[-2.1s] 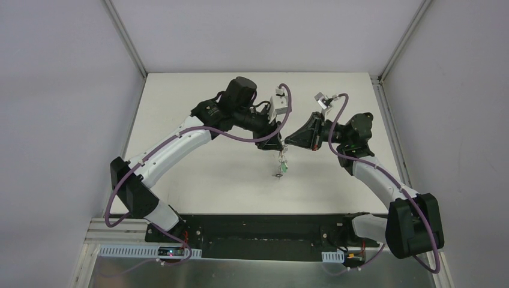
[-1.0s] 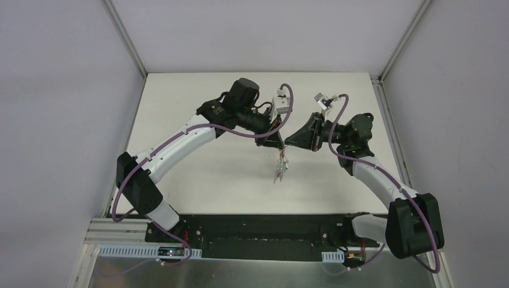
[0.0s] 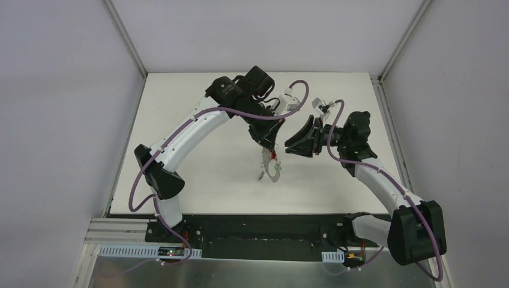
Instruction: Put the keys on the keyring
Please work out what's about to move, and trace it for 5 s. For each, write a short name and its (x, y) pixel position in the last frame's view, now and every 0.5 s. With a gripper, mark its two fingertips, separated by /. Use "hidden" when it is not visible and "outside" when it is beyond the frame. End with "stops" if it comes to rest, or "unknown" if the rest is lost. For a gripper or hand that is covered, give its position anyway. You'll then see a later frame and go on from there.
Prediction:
metal keyring with red grip: (271, 163) (277, 170) (277, 170) (277, 169) (281, 160) stops
key with black tag: (262, 175) (271, 182) (271, 182) (272, 182) (278, 174) (278, 176) (278, 175) stops
robot's left gripper: (274, 149)/(274, 149) (277, 154)/(278, 155) (278, 154)/(279, 155) (278, 154)/(279, 155) (273, 144)/(276, 152) (278, 135)/(279, 146) (281, 145)/(281, 148) (278, 139)/(280, 151) (282, 140)/(284, 148) (284, 141)/(285, 145) (285, 143)/(285, 144)
robot's right gripper: (285, 149)/(285, 144) (281, 152)/(280, 145) (280, 150)/(279, 147) (279, 149)/(279, 149) (283, 139)/(283, 139) stops

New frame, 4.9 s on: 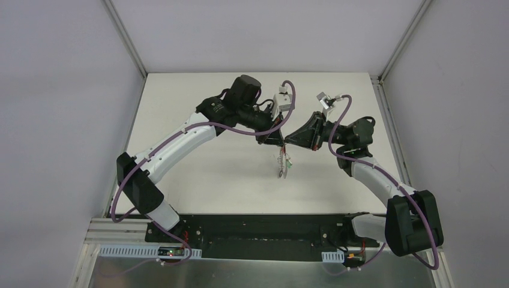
metal keyring with red grip: (283, 160) (277, 160) (275, 169) (278, 171) (278, 173) (276, 169) (282, 160) (280, 156) stops
key with green tag: (289, 164) (282, 164) (279, 172) (283, 175) (283, 176) (283, 174) (287, 166) (283, 165) (275, 164) stops
key with black tag: (281, 173) (276, 171) (274, 185) (280, 183) (274, 190) (270, 179) (281, 173) (277, 177) (272, 167) (274, 165) (276, 167)
robot's left gripper: (285, 143)/(285, 144) (280, 141)/(281, 142) (274, 154)/(274, 155) (277, 156)/(278, 157) (278, 157)/(279, 157) (278, 156)/(279, 157) (271, 141)/(274, 149) (276, 134)/(277, 145) (280, 140)/(280, 143) (281, 142)/(281, 143) (278, 140)/(280, 147)
robot's right gripper: (285, 138)/(285, 138) (285, 141)/(285, 139) (284, 149)/(283, 142) (280, 154)/(278, 149) (279, 152)/(278, 149) (279, 150)/(279, 150) (284, 140)/(283, 140) (284, 136)/(284, 136) stops

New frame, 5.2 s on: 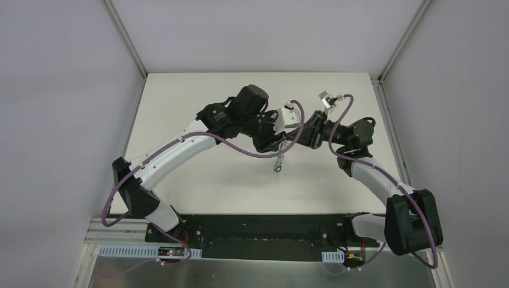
metal keyring with red grip: (281, 153) (282, 161) (282, 157) (281, 158) (282, 162) (281, 159) (280, 161) stops
key with green tag: (279, 162) (278, 169) (281, 166) (281, 167) (279, 171) (281, 168) (279, 168) (278, 169) stops
key with black tag: (278, 169) (281, 181) (278, 171) (277, 173) (279, 180) (278, 172) (276, 179) stops
robot's left gripper: (276, 138)/(278, 148) (281, 139)/(283, 148) (282, 137)/(284, 144) (285, 141)/(286, 144) (284, 144)/(285, 147) (284, 145)/(284, 146) (282, 144)/(282, 145) (279, 147)/(279, 148) (278, 153)/(279, 154) stops
robot's right gripper: (285, 135)/(285, 135) (285, 139)/(285, 139) (285, 139)/(285, 139) (285, 141)/(285, 141) (285, 141)/(285, 141) (285, 141)/(285, 141) (285, 142)/(285, 141) (282, 146)/(282, 145) (282, 151)/(281, 147) (280, 154)/(279, 152) (279, 153)/(279, 153)

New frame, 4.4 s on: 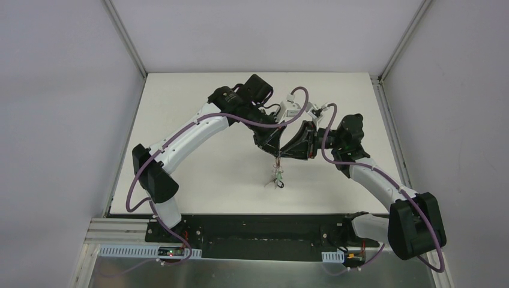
metal keyring with red grip: (278, 169) (278, 166) (279, 162) (280, 159) (280, 157) (279, 159) stops
key with black tag: (278, 184) (279, 180) (279, 176) (279, 173) (277, 173) (278, 177) stops
robot's left gripper: (280, 154)/(280, 155) (280, 155)/(280, 156) (279, 147)/(281, 153) (277, 138)/(277, 149) (279, 144)/(279, 147) (279, 147)/(280, 148) (277, 144)/(278, 152) (278, 138)/(280, 147) (282, 144)/(284, 150) stops
robot's right gripper: (280, 154)/(279, 151) (279, 154)/(279, 153) (282, 146)/(282, 146) (282, 141)/(282, 141) stops

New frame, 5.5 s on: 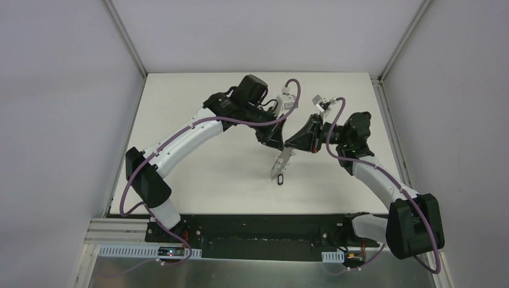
robot's left gripper: (284, 147)/(285, 147) (283, 149)/(283, 150) (282, 148)/(282, 149) (281, 148)/(282, 149) (277, 154)/(277, 155) (279, 159)/(280, 160) stops
robot's right gripper: (284, 144)/(284, 143) (283, 146)/(283, 146) (283, 147)/(283, 146) (283, 147)/(283, 146) (283, 152)/(283, 147) stops

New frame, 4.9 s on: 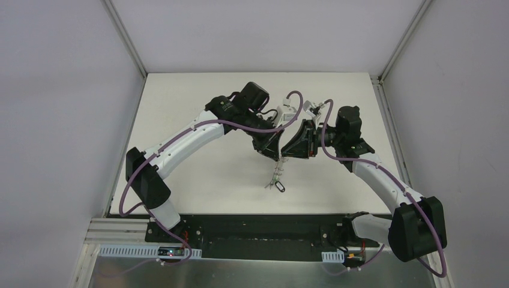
metal keyring with red grip: (278, 169) (276, 169) (274, 167) (274, 167) (274, 167) (274, 168) (274, 168) (274, 168) (275, 166) (276, 164) (273, 160)
key with green tag: (274, 180) (273, 179) (272, 177) (272, 177) (272, 177) (272, 177) (272, 177) (273, 177) (275, 173) (278, 169) (273, 166)
key with black tag: (278, 186) (278, 187) (275, 184) (275, 184) (277, 184) (277, 184) (277, 184) (278, 185) (277, 181) (275, 177) (270, 181)
robot's left gripper: (279, 158)/(280, 159) (277, 158)/(278, 159) (276, 154)/(276, 155) (275, 154)/(276, 155) (275, 153)/(275, 154) (275, 153)/(275, 154) (276, 155)/(277, 156) (277, 156)/(277, 156) (277, 156)/(277, 157) (276, 150)/(277, 153) (271, 141)/(272, 148)
robot's right gripper: (282, 153)/(281, 150) (283, 152)/(283, 149) (286, 149)/(286, 146) (286, 149)/(286, 146) (282, 149)/(286, 135) (282, 152)/(284, 137) (279, 154)/(278, 148) (278, 155)/(277, 152) (277, 153)/(277, 153) (276, 148)/(276, 148) (276, 139)/(276, 139)

